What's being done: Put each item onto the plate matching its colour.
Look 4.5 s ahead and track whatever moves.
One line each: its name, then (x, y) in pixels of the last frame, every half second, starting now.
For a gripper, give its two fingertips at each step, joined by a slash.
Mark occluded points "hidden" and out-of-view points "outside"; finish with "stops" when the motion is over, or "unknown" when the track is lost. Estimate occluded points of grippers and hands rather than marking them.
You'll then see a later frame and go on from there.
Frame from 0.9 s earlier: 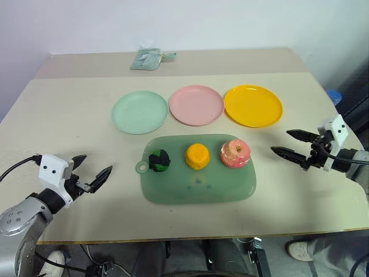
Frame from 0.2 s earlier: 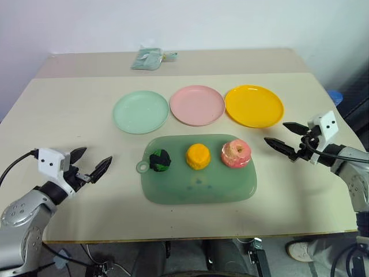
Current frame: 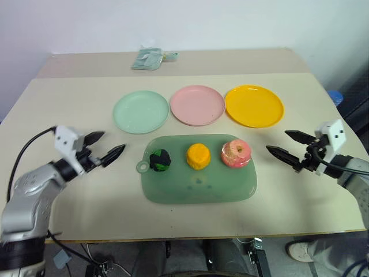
green and black ball: (160, 160) (158, 155) (147, 131) (130, 123) stops
yellow-orange fruit: (197, 156) (197, 156) (197, 156) (197, 156) (197, 156) (225, 99) (247, 106) hidden hidden (238, 104)
pink apple: (236, 153) (236, 153) (236, 153) (236, 153) (236, 153) (236, 153) (236, 153) (219, 133) (202, 113) (195, 106)
left gripper: (105, 132)/(126, 144) (163, 135)/(170, 157) (148, 121)/(158, 131) (112, 100)/(133, 111) (139, 155)/(152, 180) (159, 162)/(172, 189) (165, 163)/(178, 189) (145, 159)/(162, 181) (125, 155)/(146, 173) (114, 154)/(138, 168)
right gripper: (285, 132)/(266, 146) (255, 149)/(242, 172) (238, 148)/(224, 172) (211, 136)/(197, 160) (199, 141)/(186, 162) (231, 90)/(213, 102) (251, 84)/(229, 98) (233, 86)/(214, 97) (214, 87)/(199, 97) (228, 85)/(208, 99)

